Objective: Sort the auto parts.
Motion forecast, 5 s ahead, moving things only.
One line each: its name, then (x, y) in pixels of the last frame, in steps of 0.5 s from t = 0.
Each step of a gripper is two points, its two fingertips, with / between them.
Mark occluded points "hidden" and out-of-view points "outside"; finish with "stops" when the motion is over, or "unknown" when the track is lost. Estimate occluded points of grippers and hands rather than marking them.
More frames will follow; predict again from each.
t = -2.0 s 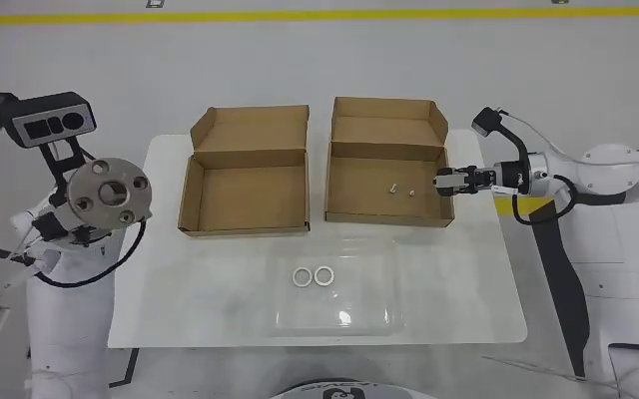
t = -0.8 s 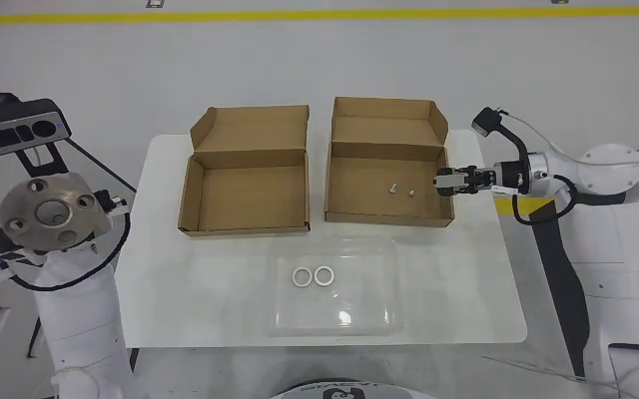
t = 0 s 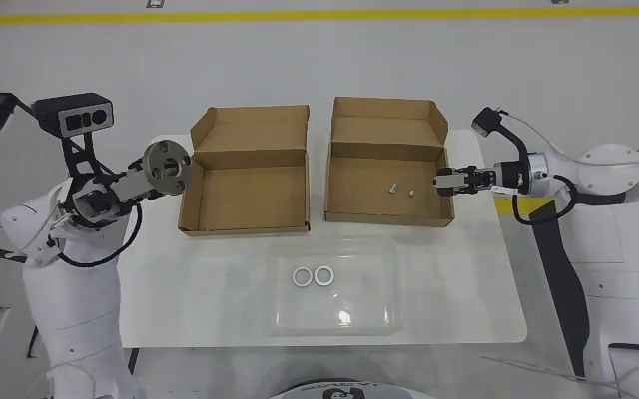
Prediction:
metal flange hub: (167, 167) (257, 163) (282, 153) (283, 162) (282, 175) (278, 185) (275, 194) (274, 196) stops
robot's left gripper: (176, 169)/(162, 175) (261, 164)/(258, 168) (285, 151)/(286, 153) (280, 163)/(284, 165) (276, 175)/(281, 177) (273, 184)/(278, 187) (270, 193)/(274, 197) (269, 196)/(273, 199) (263, 188)/(282, 204) (254, 175)/(284, 206) (263, 201)/(289, 241)

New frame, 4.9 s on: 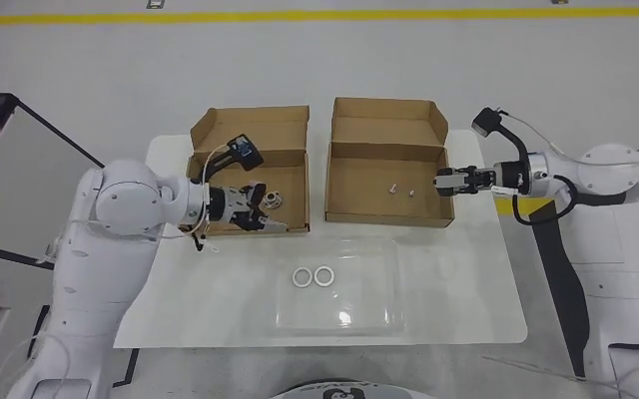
robot's left gripper: (261, 194)/(287, 233) (263, 201)/(289, 241) (274, 210)/(299, 256) (306, 247)/(322, 306) (305, 252)/(322, 310) (316, 290)/(329, 355) (319, 284)/(334, 341) (306, 256)/(325, 314) (309, 256)/(329, 317) (313, 249)/(333, 308) (318, 256)/(330, 291)

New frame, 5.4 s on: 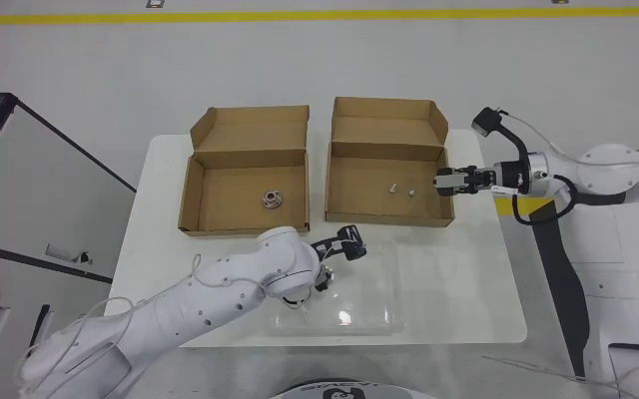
white plastic ring: (323, 276) (323, 276) (323, 285) (323, 285) (323, 285) (321, 285) (321, 284) (323, 283) (324, 282) (329, 260) (331, 241)
robot's left gripper: (318, 256)/(329, 287) (317, 256)/(326, 284) (316, 262)/(325, 295) (317, 264)/(324, 290) (318, 268)/(322, 290) (316, 271)/(319, 287) (318, 271)/(321, 287) (317, 275)/(319, 285) (323, 275)/(323, 276) (328, 255)/(328, 256) (330, 231)/(330, 232)

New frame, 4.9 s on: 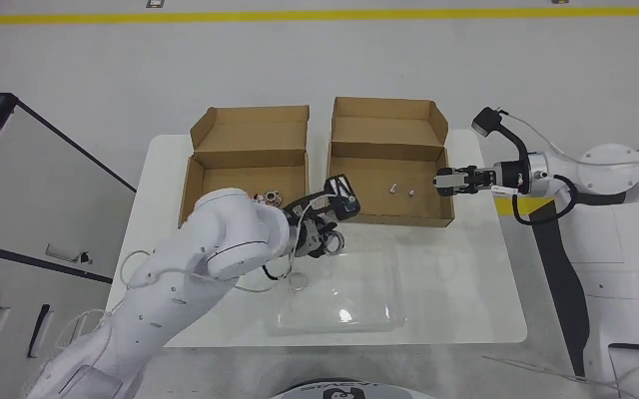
white plastic ring: (332, 242) (326, 235) (316, 222) (288, 200) (286, 199) (259, 215) (192, 178) (192, 180) (192, 182) stops
robot's left gripper: (330, 235)/(331, 236) (329, 227)/(329, 228) (327, 214)/(327, 215) (295, 183)/(294, 184) (300, 189)/(300, 190) (283, 203)/(281, 204) (224, 164)/(221, 165) (265, 177)/(263, 178) (218, 161)/(216, 161) (222, 177)/(219, 178) (230, 183)/(228, 184)

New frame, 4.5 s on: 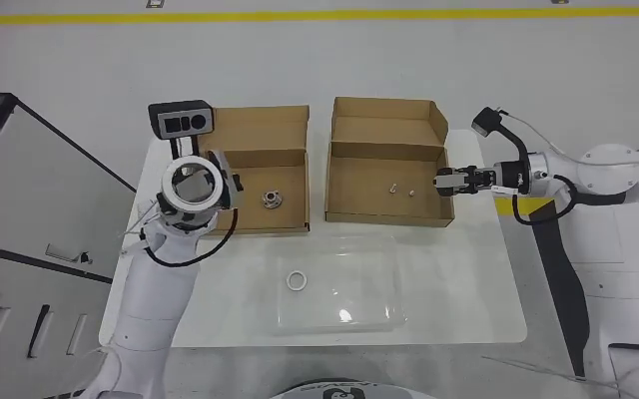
white plastic ring: (192, 184) (192, 186) (193, 189) (194, 191) (247, 180) (349, 194) (340, 179) (277, 163) (249, 178) (244, 187) (244, 194)
robot's left gripper: (222, 177)/(219, 178) (230, 183)/(228, 184) (223, 185)/(221, 185) (223, 185)/(221, 185) (286, 154)/(285, 154) (368, 190)/(368, 191) (341, 178)/(342, 179) (276, 159)/(276, 159) (247, 179)/(248, 179) (241, 186)/(241, 186) (237, 189)/(246, 196)

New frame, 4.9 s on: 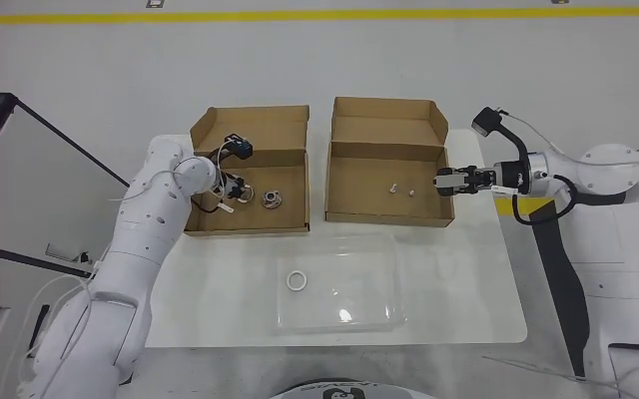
robot's left gripper: (241, 191)/(242, 192) (226, 179)/(258, 199) (240, 177)/(274, 209) (267, 203)/(295, 245) (266, 203)/(294, 245) (297, 229)/(323, 289) (300, 252)/(321, 318) (294, 258)/(314, 319) (298, 253)/(317, 313) (294, 251)/(308, 310) (295, 263)/(301, 293)

